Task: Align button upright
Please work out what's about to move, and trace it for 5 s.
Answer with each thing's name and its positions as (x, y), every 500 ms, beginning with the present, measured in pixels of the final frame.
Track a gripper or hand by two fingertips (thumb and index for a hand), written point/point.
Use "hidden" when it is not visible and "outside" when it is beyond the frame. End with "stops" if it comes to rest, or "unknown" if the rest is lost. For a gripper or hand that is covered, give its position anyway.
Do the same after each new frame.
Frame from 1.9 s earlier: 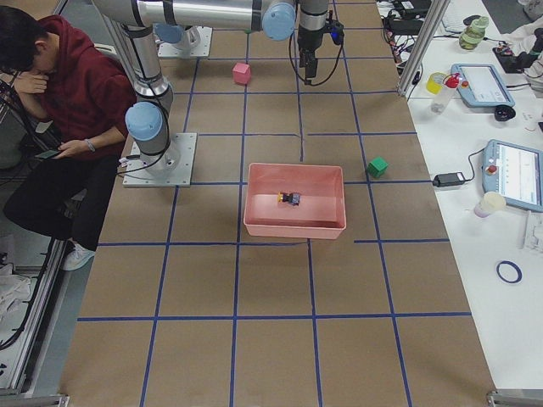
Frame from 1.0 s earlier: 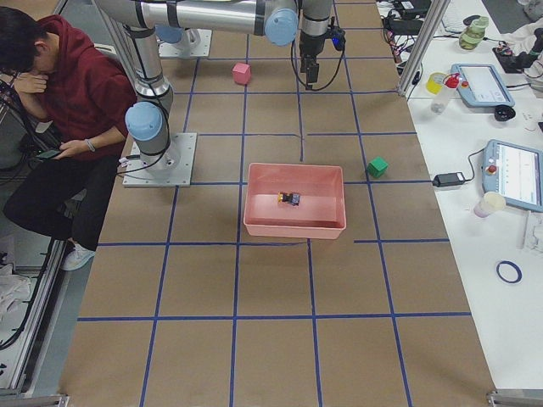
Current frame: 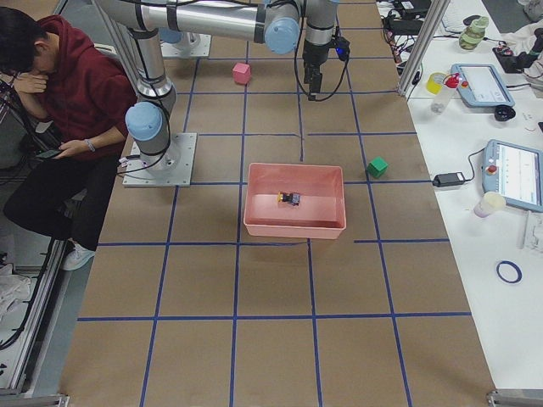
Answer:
seated person's left hand (as seen): (38, 72)/(48, 77) (38, 72)/(48, 77) (38, 72)/(48, 77) (38, 72)/(48, 77) (41, 75)/(50, 80) (55, 91)/(60, 98) (69, 108)/(70, 117) (74, 117)/(72, 126) (78, 125)/(73, 133) (74, 111)/(68, 118) (70, 99)/(64, 104)
robot's right gripper: (307, 85)/(311, 100) (311, 119)/(316, 137) (314, 158)/(316, 178) (309, 182)/(308, 202) (305, 188)/(303, 208) (302, 190)/(300, 210) (302, 197)/(301, 204) (310, 188)/(310, 188) (310, 182)/(310, 185) (297, 180)/(298, 198) (284, 188)/(284, 209)

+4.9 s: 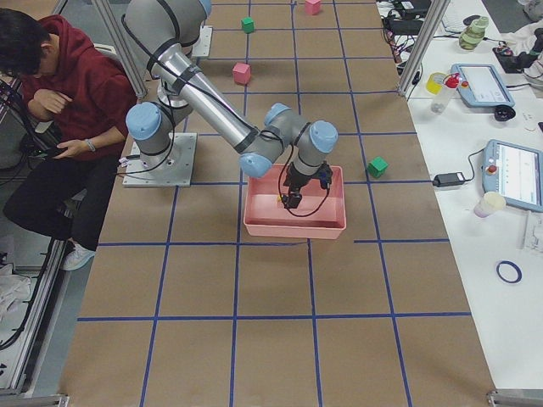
seated person's left hand (as seen): (70, 100)/(64, 105) (65, 92)/(59, 95) (59, 84)/(54, 86) (56, 80)/(52, 81) stops
robot's right gripper: (286, 187)/(286, 208) (278, 191)/(278, 212) (280, 198)/(280, 214) (283, 203)/(282, 211) (292, 197)/(292, 203) (303, 185)/(303, 187) (311, 189)/(312, 202) (312, 192)/(313, 213) (310, 197)/(311, 216) (309, 208)/(309, 208) (313, 202)/(313, 202)

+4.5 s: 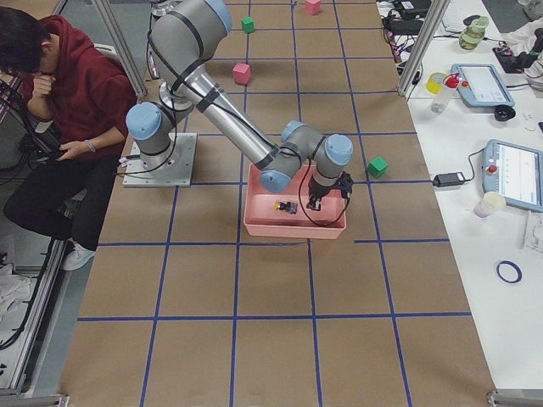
robot's right gripper: (309, 208)/(309, 208) (313, 201)/(313, 201) (318, 175)/(318, 175) (319, 168)/(319, 168) (318, 163)/(320, 177) (309, 165)/(312, 187) (296, 167)/(300, 189) (291, 180)/(293, 202) (294, 190)/(292, 212) (291, 193)/(288, 214) (292, 201)/(291, 213)

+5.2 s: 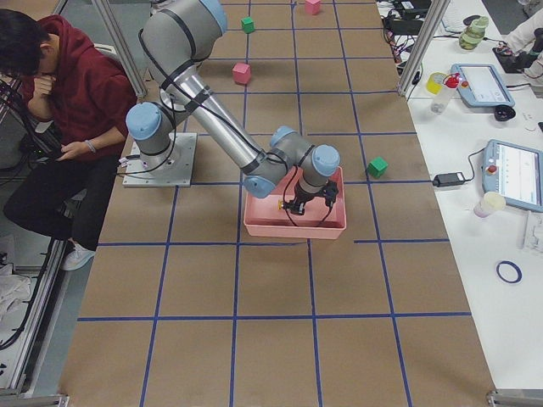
yellow-capped push button: (290, 205) (292, 189) (294, 174) (301, 153) (311, 128) (322, 103) (324, 92) (325, 86) stops
robot's right gripper: (295, 204)/(293, 213) (298, 200)/(296, 209) (299, 184)/(296, 193) (311, 144)/(309, 153) (329, 114)/(328, 121) (332, 100)/(331, 107) (329, 86)/(329, 93) (329, 82)/(329, 90) (327, 81)/(327, 89) (326, 76)/(326, 88) (323, 69)/(325, 85)

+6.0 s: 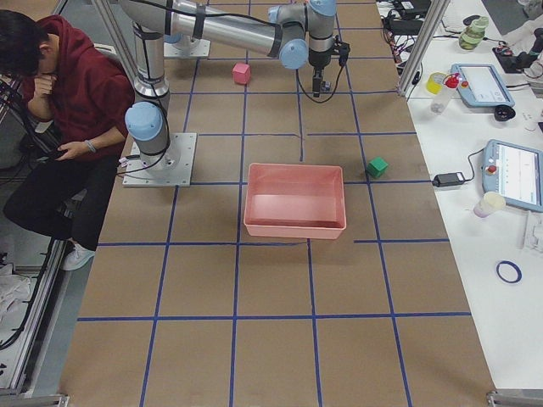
robot's left gripper: outside outside outside outside outside outside outside (292, 4)/(297, 14) (305, 23)/(310, 34) (317, 48)/(321, 59) (323, 65)/(325, 76)
robot's right gripper: (319, 81)/(317, 97) (303, 71)/(299, 87) (295, 51)/(290, 68) (293, 47)/(288, 64) (290, 50)/(285, 66) (287, 54)/(286, 70) (279, 57)/(278, 72) stops

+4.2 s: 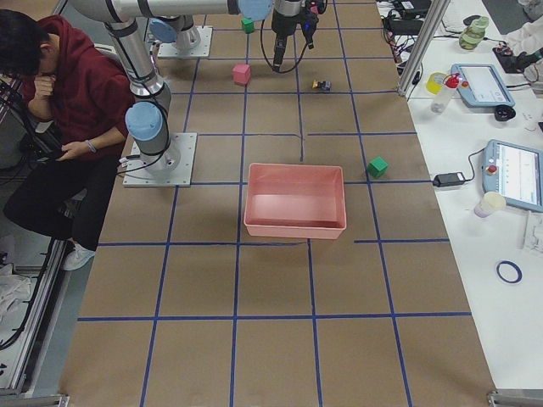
yellow-capped push button: (322, 86) (322, 86) (322, 86) (322, 85) (324, 82) (325, 79) (316, 73) (308, 71) (305, 74) (303, 78) (302, 81)
green bottle: (473, 33) (473, 33) (480, 26) (492, 12) hidden hidden hidden hidden hidden hidden hidden
second person's hand: outside outside (493, 25)/(471, 18) (504, 10)/(482, 5) outside outside outside outside outside outside outside
robot's left gripper: (309, 36)/(313, 48) (321, 58)/(323, 69) (324, 69)/(324, 81) (320, 76)/(320, 87) (320, 81)/(319, 89) (323, 78)/(323, 82) (319, 65)/(320, 69) (300, 72)/(305, 73) (296, 74)/(303, 75) (301, 76)/(308, 77) (301, 78)/(308, 79)

